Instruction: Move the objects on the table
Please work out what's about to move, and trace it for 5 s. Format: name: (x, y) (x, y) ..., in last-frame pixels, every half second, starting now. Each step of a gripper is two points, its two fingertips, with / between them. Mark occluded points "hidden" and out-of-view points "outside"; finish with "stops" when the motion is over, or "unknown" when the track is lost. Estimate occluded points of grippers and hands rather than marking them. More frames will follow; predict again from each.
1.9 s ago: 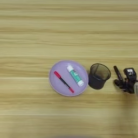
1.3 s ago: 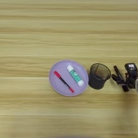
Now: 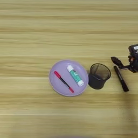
black mesh pen holder: (99, 76) (99, 76) (99, 76) (99, 76) (99, 76) (99, 77) (98, 78) (100, 76) (108, 74) (111, 74) (113, 78)
black robot gripper: (111, 57)/(130, 54) (107, 62)/(125, 58) (103, 67)/(120, 63) (99, 72)/(115, 67) (99, 72)/(111, 69) (100, 72)/(106, 70) (101, 71)/(103, 71) (104, 70)/(105, 69) (112, 68)/(113, 67) (114, 69)/(116, 68) (112, 73)/(118, 72)

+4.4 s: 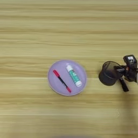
black mesh pen holder: (111, 73) (113, 78) stops
black robot gripper: (114, 67)/(115, 67) (113, 74)/(117, 72) (110, 72)/(122, 70) (108, 71)/(124, 67) (108, 68)/(126, 64) (110, 63)/(128, 59) (104, 55)/(123, 50) (87, 48)/(106, 42) (72, 58)/(89, 48) (66, 66)/(82, 56) (66, 73)/(81, 63)

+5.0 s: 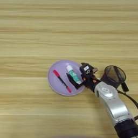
green and white glue stick: (74, 76) (74, 76) (74, 76) (74, 76) (75, 76) (77, 75) (78, 75) (77, 75) (76, 76) (77, 75) (77, 73)
black robot gripper: (66, 73)/(81, 63) (65, 77)/(80, 67) (67, 78)/(80, 69) (68, 80)/(81, 71) (68, 82)/(82, 73) (69, 82)/(82, 73) (71, 81)/(82, 74) (72, 80)/(81, 75) (74, 79)/(80, 76) (75, 78)/(80, 75) (75, 77)/(81, 74)

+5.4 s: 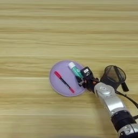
green and white glue stick: (78, 72) (86, 70) (93, 72) (96, 75) (96, 78) (95, 82) (95, 83) (94, 83) stops
black robot gripper: (76, 76)/(82, 73) (84, 73)/(90, 70) (90, 75)/(97, 73) (93, 79)/(100, 76) (93, 82)/(100, 79) (92, 85)/(99, 83) (92, 86)/(99, 84) (90, 87)/(100, 83) (88, 87)/(103, 81) (86, 85)/(104, 79) (81, 82)/(100, 76)

